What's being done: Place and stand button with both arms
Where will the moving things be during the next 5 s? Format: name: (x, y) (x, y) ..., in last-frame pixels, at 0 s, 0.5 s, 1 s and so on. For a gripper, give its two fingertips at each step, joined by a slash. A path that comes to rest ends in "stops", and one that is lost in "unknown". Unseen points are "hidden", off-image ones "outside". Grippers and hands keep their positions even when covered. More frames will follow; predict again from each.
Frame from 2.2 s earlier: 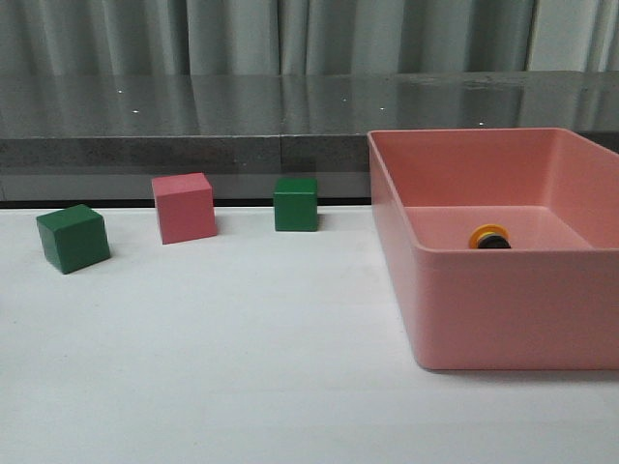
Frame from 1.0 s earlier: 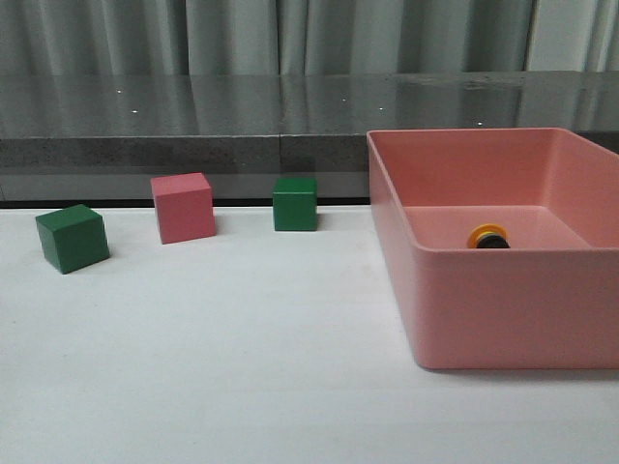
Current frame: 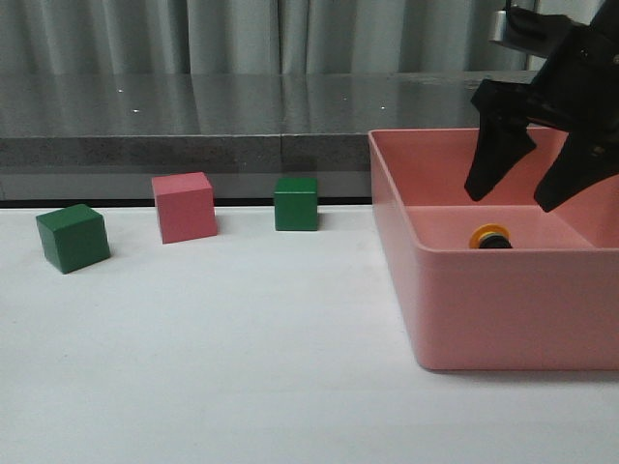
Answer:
yellow-capped push button switch: (496, 250) (496, 250) (484, 179) (347, 187) (187, 269) (193, 298) (191, 322) stops
robot's right gripper: (480, 194)/(536, 204) (482, 253)/(536, 258) (487, 245)/(523, 249) (300, 137)/(320, 129) (192, 306)/(201, 280) (198, 320)/(207, 288) (187, 232)/(193, 224) (343, 22)/(343, 22) outside outside outside

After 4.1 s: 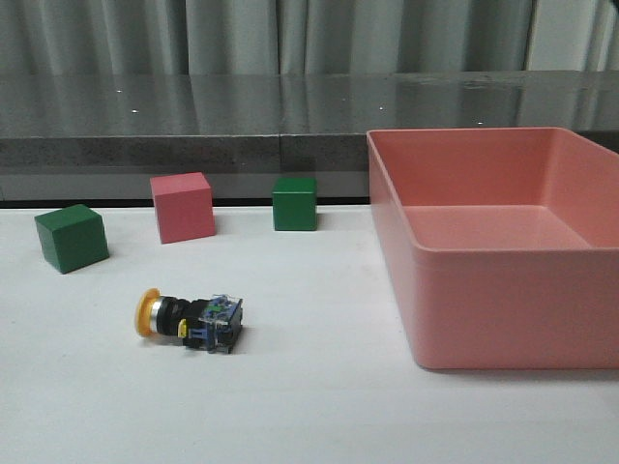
robot's left gripper: outside outside outside outside outside outside (41, 82)/(93, 95) (194, 211)/(200, 238) (196, 232)/(199, 261) (191, 280)/(191, 315) (193, 320)/(194, 344)

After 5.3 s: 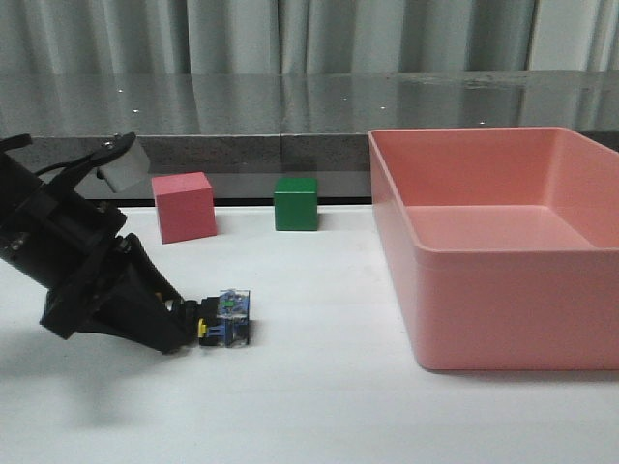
yellow-capped push button switch: (199, 318) (180, 297) (161, 276) (141, 255) (141, 275) (140, 285) stops
robot's left gripper: (190, 327)/(188, 347) (99, 163)/(83, 187) (125, 147)/(97, 170) (144, 219)/(114, 239) (144, 247)/(114, 267) (152, 249)/(107, 281) (133, 207)/(69, 256) outside outside outside outside

